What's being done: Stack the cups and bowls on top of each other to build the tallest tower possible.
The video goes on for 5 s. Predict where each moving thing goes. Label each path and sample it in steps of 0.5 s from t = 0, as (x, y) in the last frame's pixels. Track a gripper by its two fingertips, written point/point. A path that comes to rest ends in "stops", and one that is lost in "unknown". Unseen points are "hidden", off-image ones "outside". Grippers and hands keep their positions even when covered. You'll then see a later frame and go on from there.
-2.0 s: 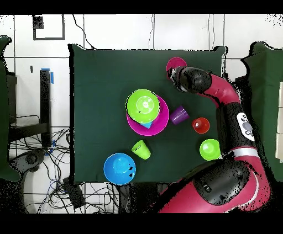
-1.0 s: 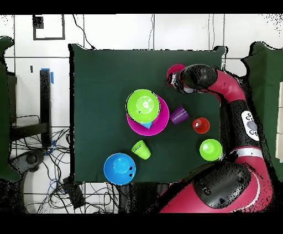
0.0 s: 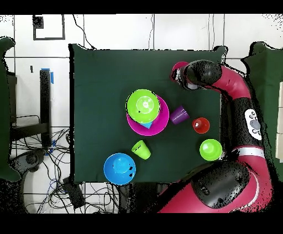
small pink bowl: (182, 72) (184, 71) (189, 69) hidden (193, 68) hidden hidden hidden hidden hidden hidden
gripper: (173, 76)/(180, 78) (175, 76)/(182, 77) (180, 72)/(182, 72) (182, 69)/(182, 69) (184, 66)/(184, 66) (183, 65)/(183, 65) (184, 67)/(184, 67) (170, 75)/(170, 75) (154, 80)/(154, 80) (159, 82)/(159, 82) (160, 89)/(160, 89)

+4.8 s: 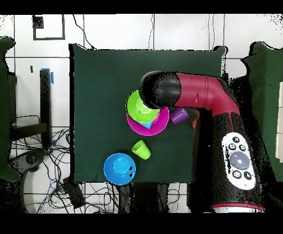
small pink bowl: hidden hidden hidden (160, 104) (153, 106) hidden hidden hidden (141, 106) stops
gripper: (161, 85)/(161, 85) (156, 94)/(156, 94) (151, 97)/(151, 97) (150, 100)/(150, 100) (146, 103)/(146, 103) (142, 100)/(151, 104) (145, 100)/(154, 104) (168, 88)/(175, 94) (177, 93)/(184, 99) (169, 92)/(176, 96) (168, 89)/(175, 93)

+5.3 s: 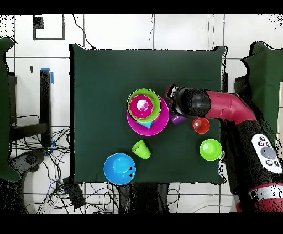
red cup: (201, 125) (201, 125) (201, 125) (201, 125) hidden (201, 125) (201, 125) (201, 125) (201, 125) (204, 121) (206, 119)
gripper: (173, 90)/(181, 93) (192, 85)/(201, 89) (211, 86)/(221, 89) (214, 97)/(223, 102) (205, 117)/(214, 123) (203, 126)/(211, 132) (204, 129)/(211, 134) (200, 133)/(207, 139) (199, 132)/(206, 138) (202, 129)/(209, 134) (206, 127)/(213, 132)

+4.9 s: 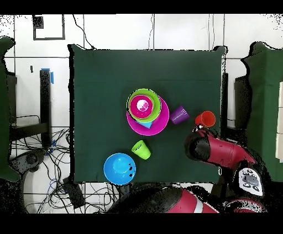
gripper: (206, 127)/(213, 132) (210, 126)/(216, 132) (210, 123)/(217, 129) (209, 122)/(216, 128) (209, 121)/(216, 127) (210, 120)/(217, 126) (209, 119)/(216, 125) (202, 120)/(209, 126) stops

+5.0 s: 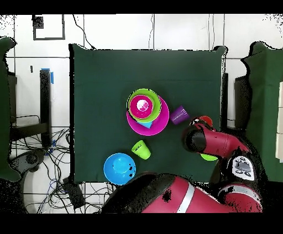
gripper: (203, 120)/(210, 125) (205, 120)/(212, 125) (213, 116)/(220, 122) (216, 114)/(223, 120) (212, 119)/(219, 125) (210, 124)/(217, 130) (209, 127)/(216, 133) (206, 126)/(213, 132) (204, 127)/(210, 133) (203, 129)/(210, 134) (202, 133)/(208, 138)

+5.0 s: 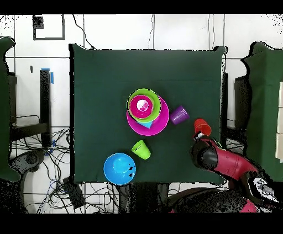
red cup: (203, 127) (202, 128) (198, 127) (197, 127) (193, 121) (190, 109) (193, 99) (189, 98) (181, 96) (173, 94) (167, 96)
gripper: (203, 132)/(209, 137) (200, 132)/(206, 138) (203, 132)/(203, 132) (203, 131)/(203, 131) (199, 128)/(199, 128) (197, 115)/(197, 115) (199, 103)/(199, 103) (198, 105)/(198, 105) (190, 102)/(190, 102) (181, 99)/(181, 99) (175, 101)/(175, 101)

